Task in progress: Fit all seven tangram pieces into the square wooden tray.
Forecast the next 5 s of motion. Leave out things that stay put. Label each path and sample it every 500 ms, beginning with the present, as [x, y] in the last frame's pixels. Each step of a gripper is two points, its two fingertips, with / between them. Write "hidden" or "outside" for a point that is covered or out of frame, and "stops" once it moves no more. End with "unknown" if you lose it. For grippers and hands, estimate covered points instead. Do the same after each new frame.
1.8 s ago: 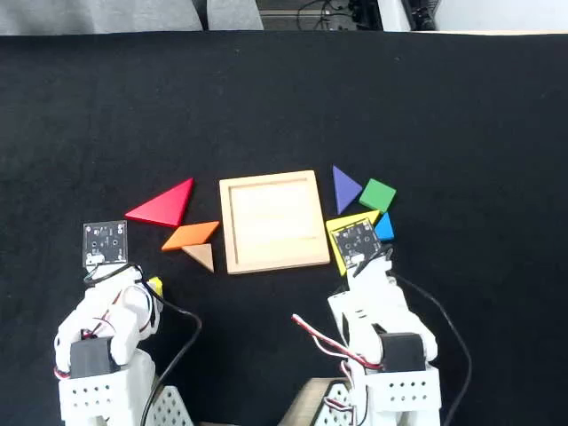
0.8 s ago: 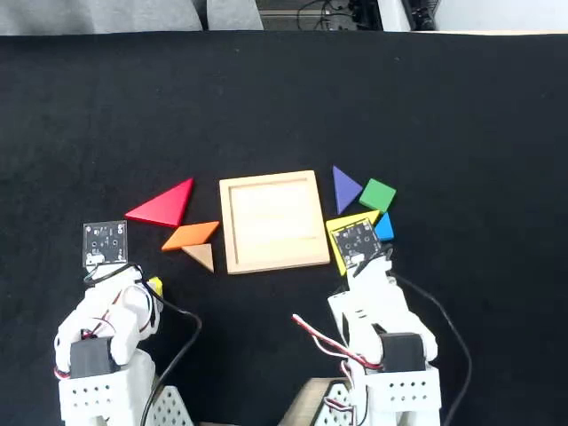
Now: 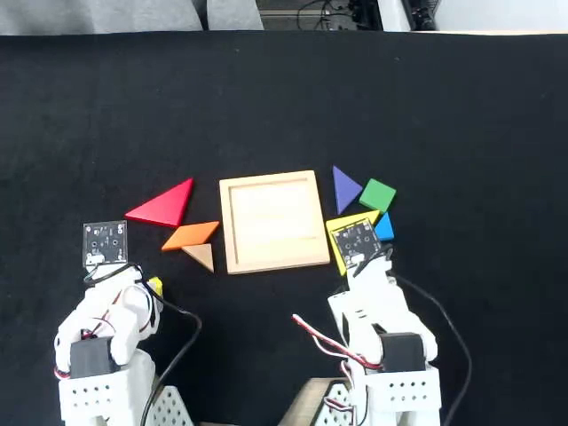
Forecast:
left gripper: [130, 286]/[157, 282] [130, 286]/[157, 282] [130, 286]/[157, 282] [130, 286]/[157, 282] [130, 286]/[157, 282] [130, 286]/[157, 282] [119, 260]/[148, 256] [92, 210]/[124, 204] [97, 181]/[132, 178] [123, 173]/[156, 172] [135, 186]/[165, 186]
right gripper: [348, 286]/[355, 284] [348, 286]/[355, 284] [348, 286]/[355, 284] [348, 286]/[355, 284] [348, 286]/[355, 284] [348, 284]/[355, 282] [350, 258]/[357, 257] [355, 207]/[361, 206] [359, 176]/[364, 174] [360, 173]/[367, 171] [362, 164]/[369, 162]

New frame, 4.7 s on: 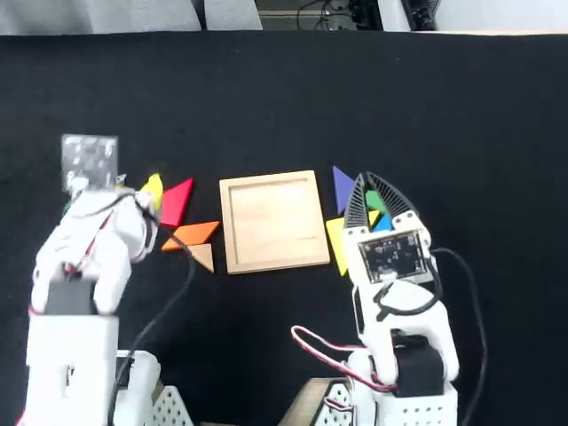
square wooden tray: [274, 222] [274, 222] [274, 222] [274, 222] [274, 222] [274, 222] [274, 222] [272, 222] [267, 222] [258, 223] [252, 224]
large yellow triangle: [350, 236] [350, 236] [350, 236] [350, 236] [349, 236] [347, 235] [346, 236] [346, 236] [344, 239] [342, 244] [342, 248]
small tan triangle: [201, 255] [201, 255] [201, 255] [201, 255] [201, 255] [201, 255] [201, 255] [201, 255] [198, 256] [188, 258] [182, 259]
left gripper: [125, 176]/[157, 174] [142, 193]/[169, 194] [138, 197]/[165, 195] stops
right gripper: [361, 173]/[367, 171] [363, 158]/[370, 156] [360, 177]/[377, 177] [351, 204]/[376, 208] [343, 218]/[372, 227] [341, 219]/[371, 232] [341, 219]/[369, 233] [341, 218]/[368, 233] [336, 221]/[362, 234] [327, 228]/[353, 235] [325, 234]/[349, 235]

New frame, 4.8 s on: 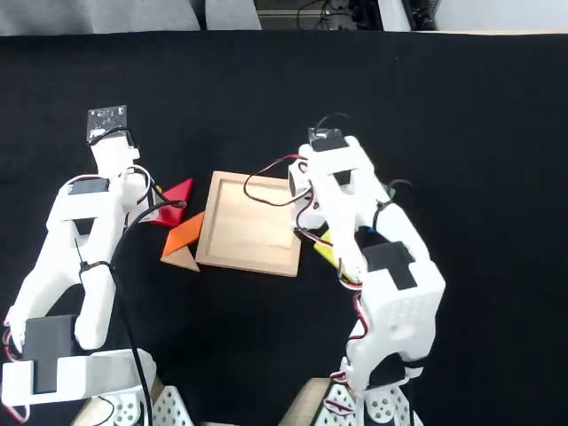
large yellow triangle: [341, 248] [343, 248] [349, 250] [354, 251] [357, 250] [362, 230] [319, 228] [276, 225] [264, 224] [252, 222] [247, 220]
left gripper: [137, 199]/[163, 195] [137, 199]/[163, 195] [137, 199]/[163, 195] [137, 199]/[163, 195] [137, 199]/[163, 195] [137, 199]/[163, 195] [122, 200]/[148, 193] [108, 201]/[132, 192] [102, 202]/[125, 191] [96, 203]/[117, 189] [94, 203]/[115, 189]
right gripper: [322, 233]/[347, 236] [329, 235]/[351, 234] [335, 238]/[356, 236] [341, 241]/[361, 238] [343, 241]/[364, 237] [347, 221]/[367, 216] [304, 218]/[326, 214] [262, 215]/[284, 213] [250, 212]/[272, 213] [238, 209]/[260, 214] [254, 200]/[271, 196]

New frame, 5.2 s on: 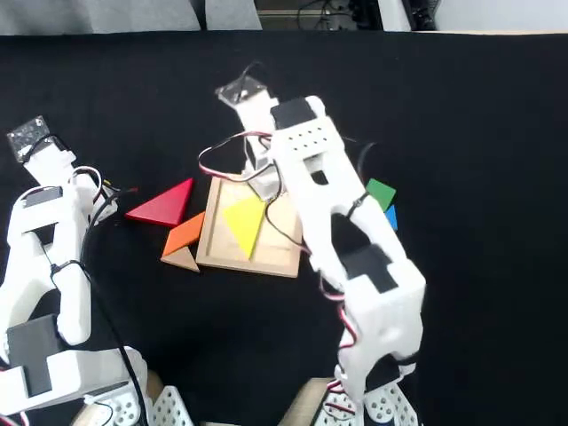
square wooden tray: [252, 224] [252, 224] [252, 224] [254, 229] [256, 236] stops
large yellow triangle: [247, 220] [247, 220] [247, 221] [258, 228] [265, 236] [265, 238] [265, 238] [262, 236] [257, 230] [256, 228] [247, 243]
right gripper: [268, 195]/[282, 185] [260, 192]/[272, 182] [255, 194]/[266, 185] [266, 206]/[277, 196] [272, 215]/[282, 204] [260, 226]/[269, 215] [267, 247]/[274, 235] [264, 255]/[271, 244] [255, 233]/[264, 222] [268, 216]/[278, 207] [271, 227]/[280, 218]

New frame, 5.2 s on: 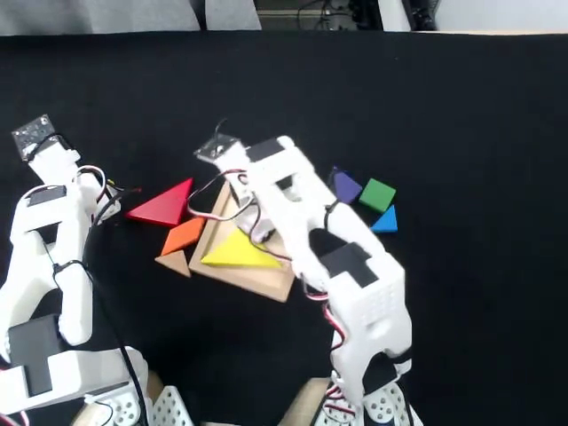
square wooden tray: [254, 241] [253, 241] [252, 242] [251, 242] [252, 232] [259, 224] [265, 224] stops
large yellow triangle: [240, 253] [241, 258] [241, 263] [241, 264] [248, 256] [259, 250] [265, 249] stops
left gripper: [97, 202]/[117, 188] [97, 202]/[117, 188] [97, 202]/[117, 188] [97, 202]/[117, 188] [97, 202]/[117, 188] [97, 202]/[117, 188] [106, 198]/[129, 187] [122, 190]/[149, 184] [140, 187]/[164, 201] [157, 185]/[179, 218] [160, 187]/[181, 223]
right gripper: [264, 238]/[273, 228] [280, 226]/[290, 220] [296, 213]/[307, 212] [296, 221]/[308, 221] [294, 213]/[306, 211] [301, 198]/[314, 196] [307, 195]/[319, 193] [310, 193]/[322, 192] [317, 192]/[329, 190] [324, 191]/[337, 189] [326, 191]/[338, 189]

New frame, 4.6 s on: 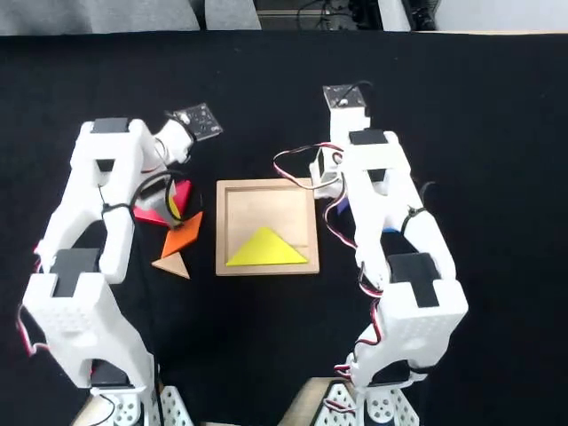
large red triangle: [165, 207] [163, 202] [162, 199] [159, 192] [160, 192] [168, 203] [177, 217] [184, 226] [185, 223] [183, 213] [181, 206]
orange parallelogram: [182, 234] [184, 236] [182, 235] [182, 235] [182, 235] [184, 239] [186, 245] [187, 249] [188, 251] [188, 256] [187, 259]
small tan triangle: [173, 264] [173, 264] [173, 264] [173, 264] [173, 264] [173, 264] [174, 267] [176, 272] [177, 274] [179, 279] [180, 282]
left gripper: [161, 185]/[182, 221] [160, 188]/[181, 223] [160, 187]/[181, 222] [157, 181]/[172, 210] [158, 179]/[169, 208] [166, 185]/[173, 214] [174, 196]/[178, 225] [179, 209]/[183, 239] [183, 210]/[188, 237] [186, 202]/[194, 227] [188, 196]/[199, 219]

